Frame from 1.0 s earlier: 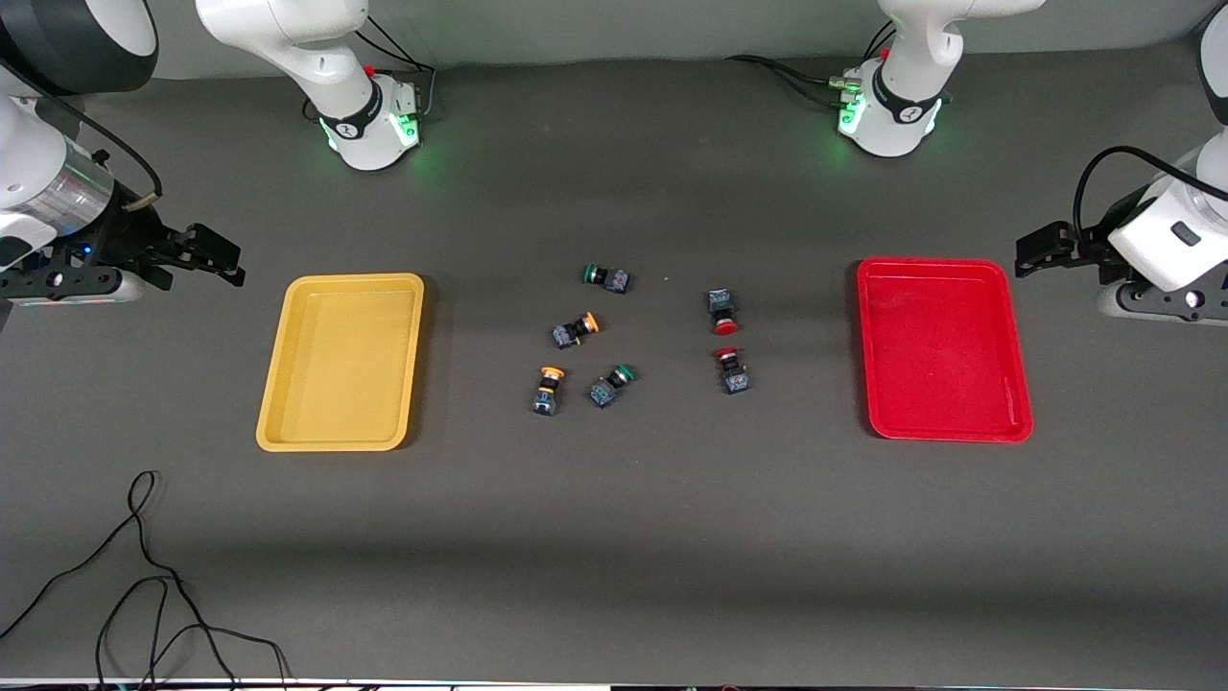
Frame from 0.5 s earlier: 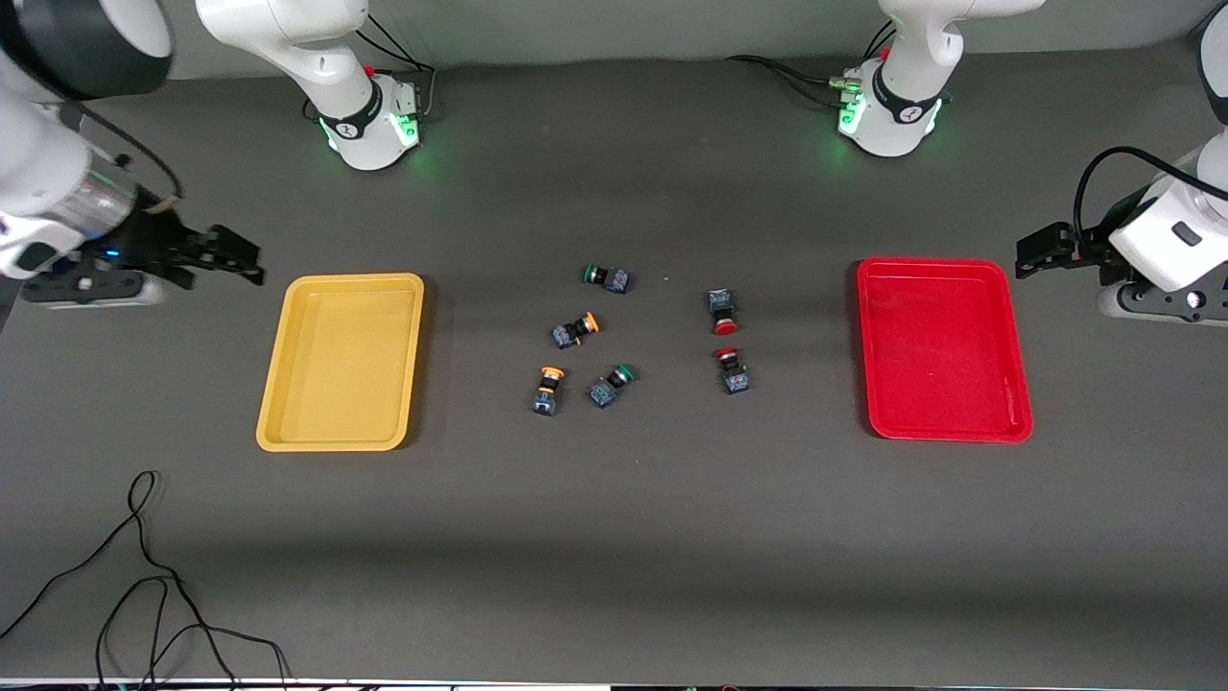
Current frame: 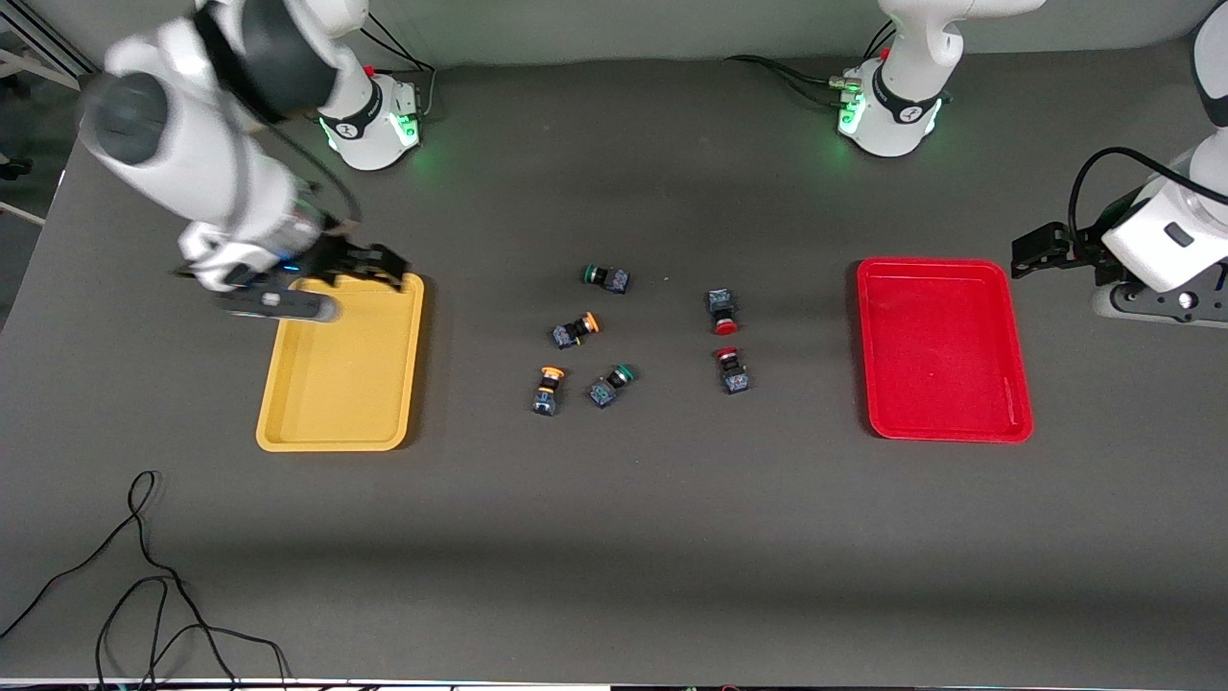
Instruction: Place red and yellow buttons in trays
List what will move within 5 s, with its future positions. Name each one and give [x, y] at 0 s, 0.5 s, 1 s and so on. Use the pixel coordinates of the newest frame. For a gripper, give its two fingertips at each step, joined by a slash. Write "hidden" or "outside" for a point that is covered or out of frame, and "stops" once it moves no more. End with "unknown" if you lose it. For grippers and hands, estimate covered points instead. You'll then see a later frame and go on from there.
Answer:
yellow-capped button: [574, 330] [574, 330] [574, 330] [574, 330] [565, 323] [542, 304] [432, 304] [330, 305] [340, 321] [348, 326] hidden
red-capped button: [721, 311] [721, 311] [721, 311] hidden hidden hidden hidden [940, 311] [916, 340] [911, 349] [911, 349]
robot's left gripper: [1016, 271]/[1094, 278] [870, 275]/[941, 279] [727, 261]/[790, 264] [708, 291]/[761, 291] [693, 310]/[739, 307] [707, 315]/[729, 313] [735, 303]/[760, 299] [895, 312]/[922, 309] [916, 347]/[940, 346] [899, 355]/[939, 354] [915, 348]/[973, 343]
robot's right gripper: [342, 281]/[403, 287] [462, 310]/[510, 328] [516, 324]/[556, 349] [541, 318]/[576, 347] [553, 329]/[572, 344] [535, 320]/[552, 333] [426, 319]/[447, 328] [299, 321]/[321, 325] [321, 333]/[344, 336] [313, 339]/[361, 347] [380, 365]/[433, 371]

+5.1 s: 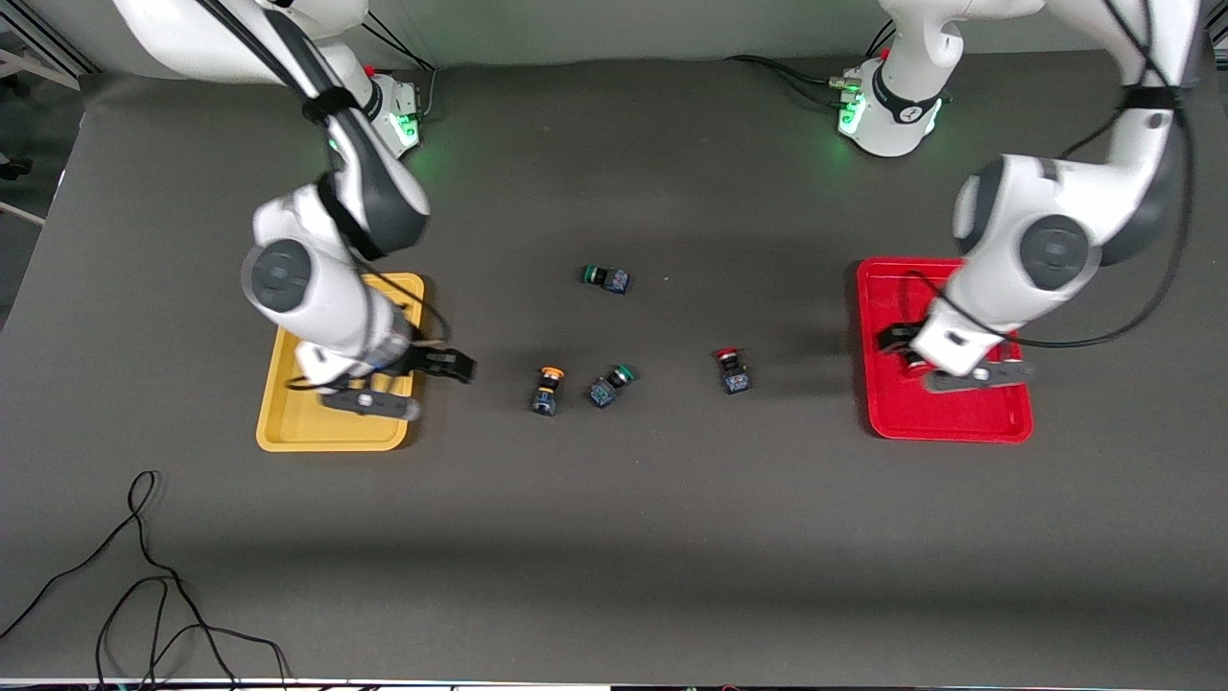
yellow-capped button: [547, 390] [547, 390] [547, 390] [539, 390] [451, 372] [407, 367] [381, 367] stops
red-capped button: [731, 370] [731, 370] hidden hidden hidden hidden [1009, 338] [1000, 344] [991, 350] [981, 357] [980, 357]
robot's left gripper: [886, 349]/[944, 341] [742, 351]/[796, 339] [707, 375]/[754, 361] [718, 375]/[740, 367] [731, 368]/[752, 359] [822, 336]/[848, 331] [999, 330]/[1026, 332] [975, 350]/[1002, 353] [1007, 342]/[1070, 347] [1056, 297]/[1129, 302] [1044, 270]/[1123, 276]
robot's right gripper: [413, 371]/[466, 378] [503, 389]/[551, 398] [530, 387]/[567, 394] [535, 392]/[552, 396] [446, 375]/[465, 378] [354, 338]/[371, 339] [373, 365]/[390, 366] [335, 368]/[384, 369] [239, 298]/[299, 297] [168, 231]/[233, 227] [166, 237]/[234, 233]

